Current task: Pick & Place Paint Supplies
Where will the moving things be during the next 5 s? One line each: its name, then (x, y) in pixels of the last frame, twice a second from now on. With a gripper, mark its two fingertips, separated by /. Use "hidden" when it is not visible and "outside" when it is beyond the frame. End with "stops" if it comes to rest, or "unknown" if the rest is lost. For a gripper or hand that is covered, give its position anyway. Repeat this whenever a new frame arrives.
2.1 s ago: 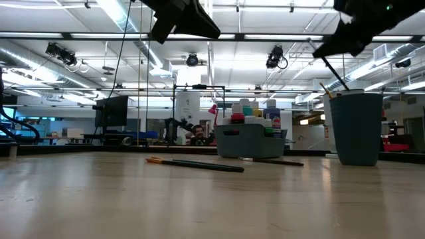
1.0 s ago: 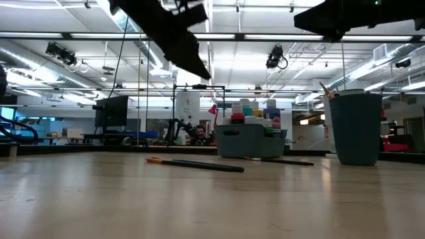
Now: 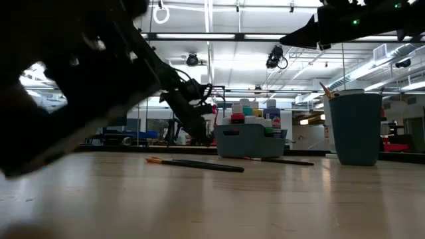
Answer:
robot's left gripper: (209, 145)/(210, 145) (206, 152)/(205, 153) (196, 152)/(196, 153) (207, 148)/(203, 150) (205, 152)/(201, 154) (218, 140)/(218, 142) (206, 152)/(206, 152) (189, 155)/(189, 155) (202, 148)/(203, 148) (202, 149)/(206, 149) (200, 154)/(203, 155)
robot's right gripper: (280, 41)/(282, 42) (280, 47)/(282, 48) (280, 42)/(282, 44) (280, 43)/(282, 44) (280, 41)/(282, 43) (280, 41)/(282, 42) (280, 38)/(282, 40) (279, 29)/(282, 30) stops

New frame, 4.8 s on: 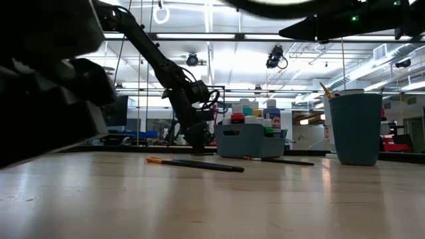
black paintbrush with silver ferrule: (214, 154) (211, 154) (211, 154) (211, 154) (211, 154) (212, 154) (203, 155) (174, 155) (168, 156) (177, 158) (176, 159)
robot's left gripper: (201, 154)/(204, 155) (202, 146)/(207, 147) (205, 150)/(207, 150) (198, 155)/(199, 156) (205, 151)/(207, 149) (191, 158)/(192, 159) (175, 160)/(175, 160) (145, 156)/(145, 156) (132, 157)/(132, 157) (145, 157)/(145, 157) (157, 151)/(157, 151)
robot's right gripper: (279, 34)/(282, 34) (279, 30)/(280, 32) (279, 30)/(280, 32) (279, 30)/(280, 32) (279, 30)/(280, 32) (279, 30)/(280, 32) (279, 32)/(280, 33) (279, 38)/(280, 39) (281, 32)/(279, 36) (283, 34)/(280, 38) (275, 64)/(272, 70)

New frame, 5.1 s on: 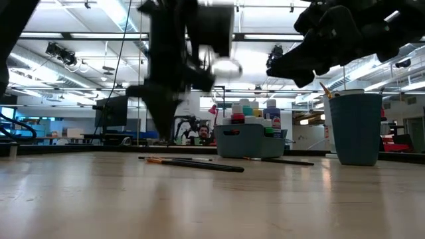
black paintbrush with silver ferrule: (175, 159) (176, 159) (176, 159) (176, 159) (176, 159) (176, 159) (176, 159) (182, 154) (221, 125) (278, 80) (247, 52)
robot's left gripper: (162, 137)/(162, 137) (182, 67)/(181, 67) (180, 54)/(180, 54) (181, 52)/(181, 51) (181, 52)/(181, 51) (182, 48)/(182, 48) (182, 47)/(182, 47) (182, 47)/(182, 47) (183, 44)/(183, 44) (184, 43)/(183, 42) (193, 22)/(193, 16)
robot's right gripper: (271, 65)/(267, 72) (234, 79)/(233, 84) (212, 122)/(214, 122) (208, 144)/(210, 144) (211, 139)/(211, 138) (209, 153)/(208, 152) (213, 159)/(212, 158) (221, 158)/(221, 158) (254, 120)/(254, 120) (315, 68)/(315, 68) (280, 43)/(280, 43)

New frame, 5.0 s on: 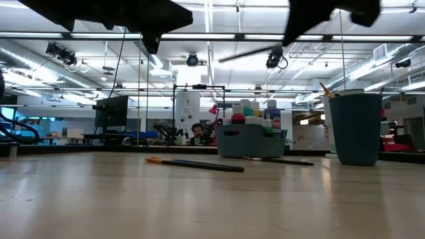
black paintbrush with silver ferrule: (251, 53) (186, 33) (180, 34) (177, 37) (176, 39) (179, 34) (180, 29) (180, 26) (180, 26) (180, 27) (223, 29)
robot's left gripper: (193, 19)/(192, 14) (192, 36)/(190, 13) (189, 43)/(187, 21) (188, 35)/(188, 33) (189, 36)/(189, 34) (191, 36)/(191, 34) (193, 24)/(193, 22) stops
robot's right gripper: (285, 45)/(285, 45) (221, 17)/(221, 17) (201, 13)/(201, 13) (200, 15)/(199, 13) (211, 11)/(209, 5) (243, 5)/(242, 5) (232, 0)/(233, 3) outside/(207, 9) outside/(184, 4) outside/(183, 0) (196, 8)/(196, 9)

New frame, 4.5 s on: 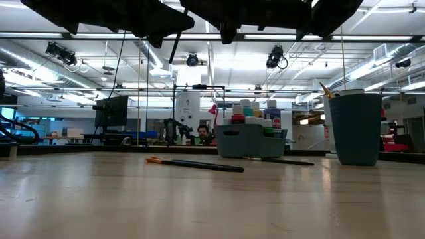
black paintbrush with silver ferrule: (180, 27) (226, 29) (273, 31) (312, 38) (322, 64) (332, 91) hidden hidden hidden hidden hidden
robot's left gripper: (194, 23)/(194, 21) (195, 24)/(193, 19) (194, 27)/(193, 21) (194, 29)/(193, 22) (194, 29)/(193, 22) (194, 29)/(193, 22) (194, 29)/(193, 22) (194, 29)/(193, 22) (180, 67)/(178, 63) (169, 127)/(167, 128) (161, 156)/(159, 158)
robot's right gripper: outside/(183, 0) (199, 8)/(199, 9) (261, 22)/(261, 22) (302, 24)/(302, 25) (312, 41)/(312, 42) (320, 72)/(320, 73) (322, 84)/(322, 85) (320, 79)/(319, 80) (305, 5)/(301, 14) (294, 8)/(291, 18) (294, 7)/(290, 16)

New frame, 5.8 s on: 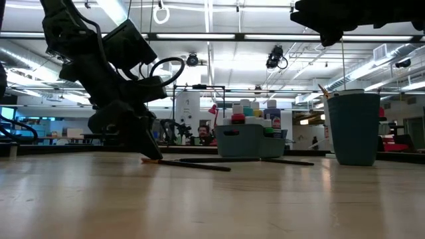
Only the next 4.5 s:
black paintbrush with gold ferrule: (207, 160) (212, 163) (219, 163) (220, 163) (233, 148) (254, 121) (276, 84) (293, 56) (298, 50) (294, 58)
robot's left gripper: (159, 161)/(159, 161) (164, 157)/(163, 158) (176, 145)/(173, 148) (173, 161)/(168, 165) (168, 165)/(167, 166) (200, 120)/(199, 120) (226, 56)/(226, 56) (237, 37)/(237, 37) (243, 32)/(243, 33) (247, 26)/(246, 28)
robot's right gripper: (294, 7)/(290, 17) outside/(283, 8) (259, 10)/(255, 20) (253, 12)/(250, 21) (254, 14)/(250, 22) (250, 17)/(247, 29) (252, 37)/(250, 52) (260, 32)/(256, 52) (261, 42)/(260, 47) (264, 50)/(263, 53)

